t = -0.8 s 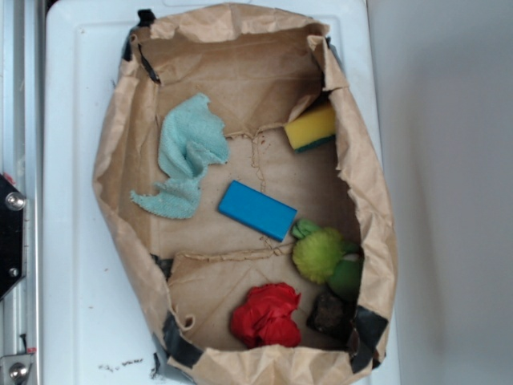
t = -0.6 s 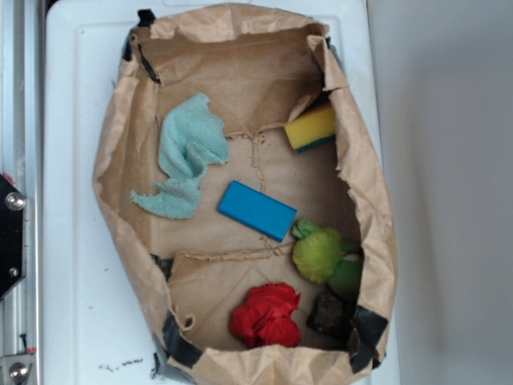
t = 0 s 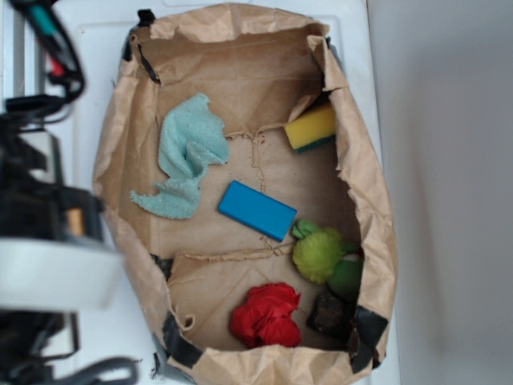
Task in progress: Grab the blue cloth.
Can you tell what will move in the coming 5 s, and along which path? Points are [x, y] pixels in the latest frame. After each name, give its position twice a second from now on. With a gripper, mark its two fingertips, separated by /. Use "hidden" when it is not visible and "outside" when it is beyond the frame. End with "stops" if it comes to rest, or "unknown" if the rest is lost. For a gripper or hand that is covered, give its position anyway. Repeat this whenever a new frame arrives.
light blue cloth: [186, 158] hidden [186, 158] [186, 158] [186, 158] [186, 158] [186, 158] [186, 158] hidden hidden [196, 174]
black robot gripper: outside [104, 217]/[183, 213] [162, 175]/[242, 171] [191, 154]/[271, 149] [202, 151]/[279, 148] [196, 154]/[265, 153] [189, 158]/[249, 158] [180, 163]/[230, 165] [170, 165]/[195, 168] [179, 165]/[191, 167] [202, 165]/[213, 167]

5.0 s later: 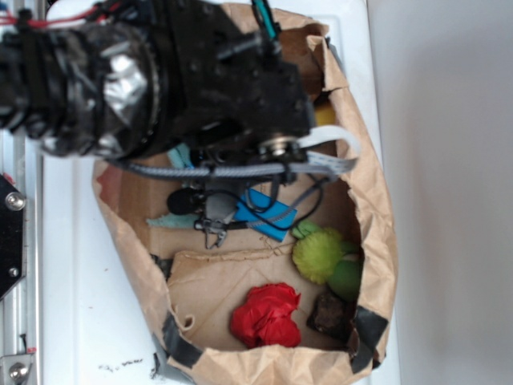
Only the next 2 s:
light blue cloth: [196, 174] [202, 189] [208, 203] [224, 212] [218, 215]
black robot gripper: [202, 165]/[213, 167] [212, 171]/[224, 172] [216, 175]/[229, 176] [225, 183]/[238, 183] [220, 194]/[232, 194]

